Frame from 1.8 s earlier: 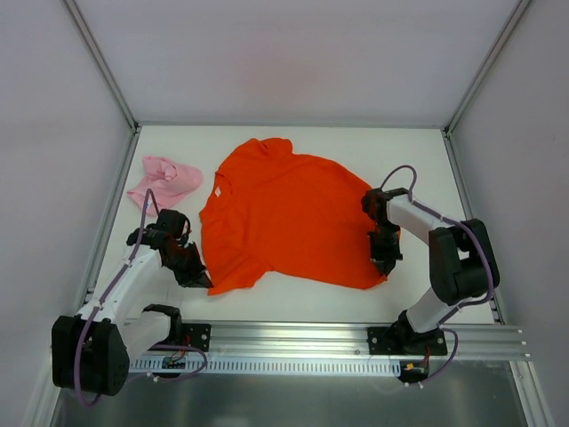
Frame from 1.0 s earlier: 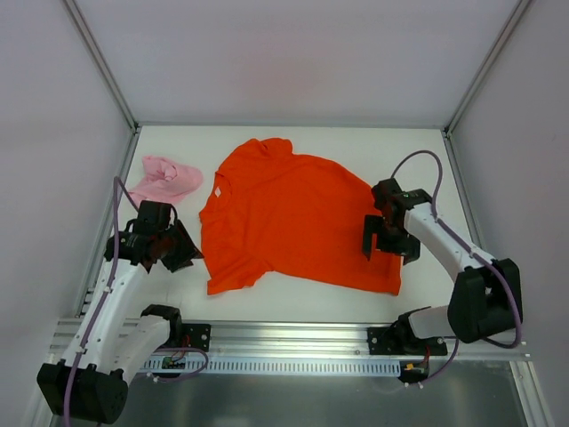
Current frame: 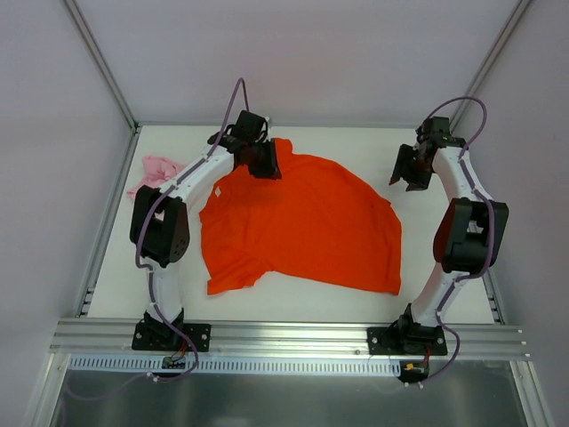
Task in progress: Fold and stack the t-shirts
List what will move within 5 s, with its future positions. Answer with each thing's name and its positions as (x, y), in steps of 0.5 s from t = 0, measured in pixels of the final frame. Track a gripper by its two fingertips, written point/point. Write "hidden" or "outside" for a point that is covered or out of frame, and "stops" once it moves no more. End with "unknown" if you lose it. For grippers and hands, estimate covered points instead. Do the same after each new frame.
robot's left gripper: (276, 177)/(280, 176) (272, 192)/(277, 192) (268, 198)/(272, 197) (263, 199)/(267, 197) (263, 199)/(267, 197) (263, 199)/(267, 198) (262, 200)/(266, 199) (260, 202)/(264, 201) (258, 200)/(262, 199) (259, 194)/(264, 193) (260, 184)/(267, 183)
robot's right gripper: (391, 184)/(406, 189) (393, 191)/(407, 198) (389, 195)/(401, 202) (386, 198)/(397, 203) (386, 204)/(386, 204) (395, 194)/(395, 194) (405, 177)/(405, 177) (408, 149)/(408, 149) (398, 161)/(402, 162) (396, 148)/(421, 150) (404, 188)/(429, 194)

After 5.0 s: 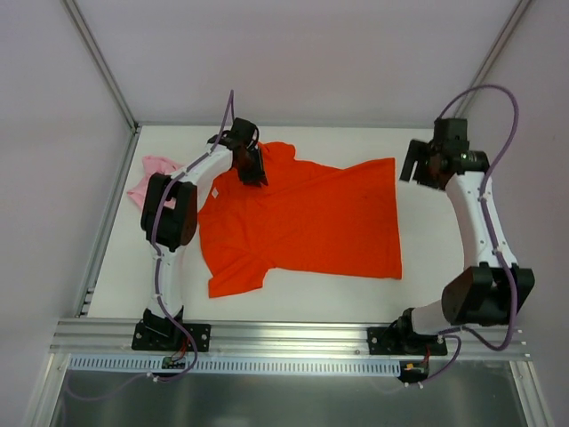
robot's left gripper: (261, 185)/(266, 184) (257, 148)/(263, 146) (238, 156)/(245, 153) (234, 146)/(243, 145) (233, 153)/(243, 152) (237, 154)/(238, 154) (231, 154)/(232, 154) (221, 155)/(221, 155) (219, 155)/(222, 154) (208, 121)/(218, 118) (217, 225)/(233, 220)
robot's right gripper: (405, 179)/(433, 186) (390, 252)/(397, 254) (378, 260)/(388, 263) (379, 266)/(388, 269) (378, 264)/(388, 267) (375, 267)/(386, 270) (377, 273)/(385, 276) (377, 273)/(385, 276) (376, 273)/(388, 276) (368, 237)/(386, 239) (374, 241)/(392, 244)

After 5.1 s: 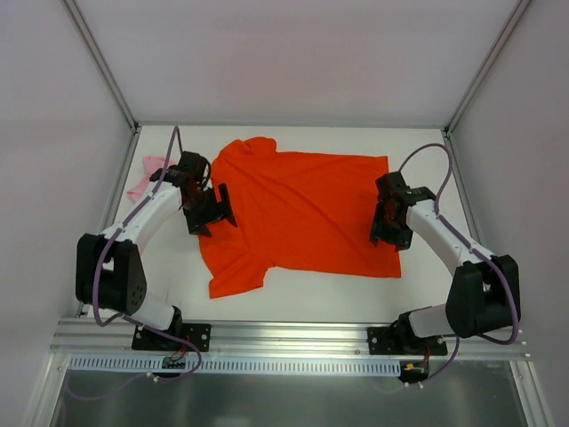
robot's left gripper: (211, 234)/(236, 224) (203, 274)/(225, 263) (212, 284)/(223, 278) (222, 289)/(227, 286) (214, 306)/(220, 302) (207, 261)/(235, 246) (233, 150)/(258, 144) (231, 131)/(254, 130) (223, 146)/(245, 144) (236, 149)/(244, 148) (241, 154)/(242, 154)
robot's right gripper: (377, 244)/(395, 249) (387, 258)/(404, 266) (389, 258)/(404, 264) (390, 259)/(405, 266) (390, 261)/(405, 267) (384, 247)/(399, 252) (373, 236)/(389, 240) (371, 237)/(388, 240) (373, 240)/(390, 243) (374, 243)/(390, 245) (372, 246)/(389, 248)

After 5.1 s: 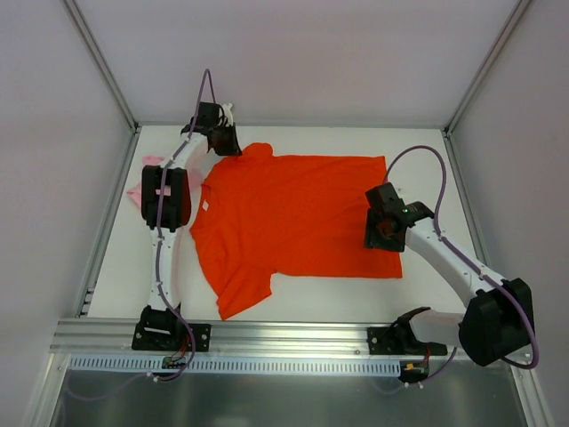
robot's left gripper: (242, 154)/(242, 154) (261, 164)/(262, 164) (257, 184)/(267, 188) (262, 174)/(275, 178) (246, 137)/(257, 137) (247, 164)/(256, 164) (245, 173)/(253, 173) (243, 173)/(250, 173) (243, 170)/(249, 170) (247, 174)/(249, 174) (245, 171)/(246, 171)
robot's right gripper: (372, 246)/(388, 248) (367, 243)/(383, 245) (362, 240)/(377, 241) (359, 239)/(375, 240) stops

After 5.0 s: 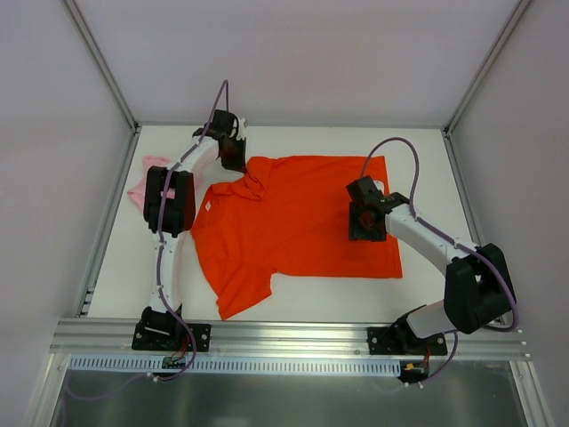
robot's left gripper: (245, 171)/(246, 171) (240, 151)/(241, 151) (224, 126)/(225, 126) (220, 131)/(221, 131) (224, 115)/(225, 115) (219, 112)/(238, 119) (204, 94)/(219, 97) (219, 160)/(225, 160) (225, 180)/(227, 180) (225, 187)/(226, 187) (224, 187)/(225, 187)
robot's right gripper: (356, 238)/(371, 239) (347, 235)/(357, 236) (346, 237)/(356, 237) (347, 242)/(357, 242) (347, 243)/(357, 243) (346, 244)/(357, 243) (340, 220)/(355, 220) (368, 163)/(369, 163) (369, 167)/(369, 167) (372, 167)/(372, 167) (379, 175)/(379, 175)

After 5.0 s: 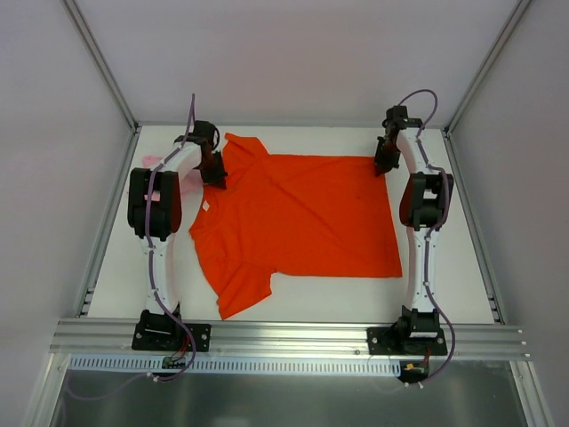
robot's left gripper: (224, 187)/(225, 187) (224, 188)/(224, 188) (223, 184)/(229, 181) (221, 138)/(229, 134) (233, 153)/(239, 150) (241, 158)/(247, 157) (237, 149)/(247, 147) (241, 147)/(249, 146) (232, 141)/(236, 141) (231, 154)/(237, 155) (233, 152)/(237, 153)
robot's right gripper: (378, 175)/(378, 175) (382, 177)/(382, 177) (385, 173)/(387, 174) (384, 144)/(394, 147) (372, 174)/(382, 176) (369, 187)/(380, 189) (371, 204)/(383, 205) (363, 206)/(375, 207) (351, 210)/(363, 211) (346, 213)/(358, 213) (343, 204)/(355, 204)

